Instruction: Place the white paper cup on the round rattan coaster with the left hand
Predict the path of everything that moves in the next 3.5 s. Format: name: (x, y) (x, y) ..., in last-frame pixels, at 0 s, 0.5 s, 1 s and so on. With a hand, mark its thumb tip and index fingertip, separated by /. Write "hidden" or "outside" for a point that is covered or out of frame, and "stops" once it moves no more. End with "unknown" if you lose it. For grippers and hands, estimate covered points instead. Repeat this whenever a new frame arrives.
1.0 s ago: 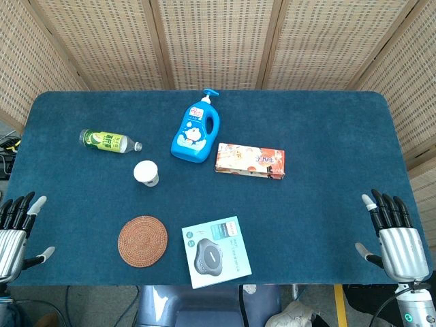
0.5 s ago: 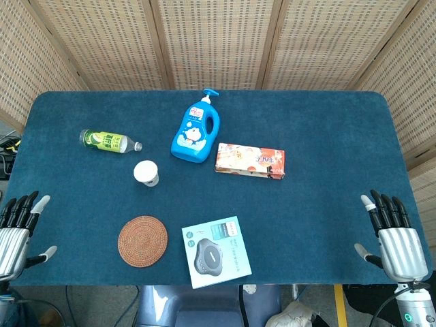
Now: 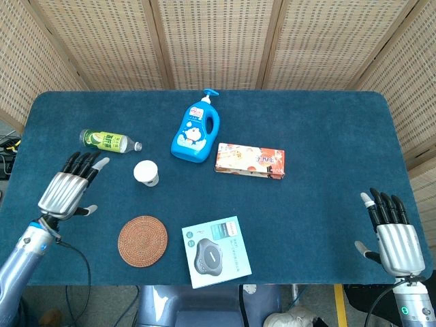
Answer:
white paper cup: (146, 173) (146, 173) (146, 173) (140, 176) (128, 199) (126, 233) (138, 243) (141, 241)
left robot hand: (96, 206)/(108, 159) (132, 189)/(150, 148) (143, 185)/(162, 147) (138, 187)/(152, 159) (126, 211)/(143, 182) (121, 245)/(144, 217) (131, 254)/(153, 229) (128, 251)/(163, 217)

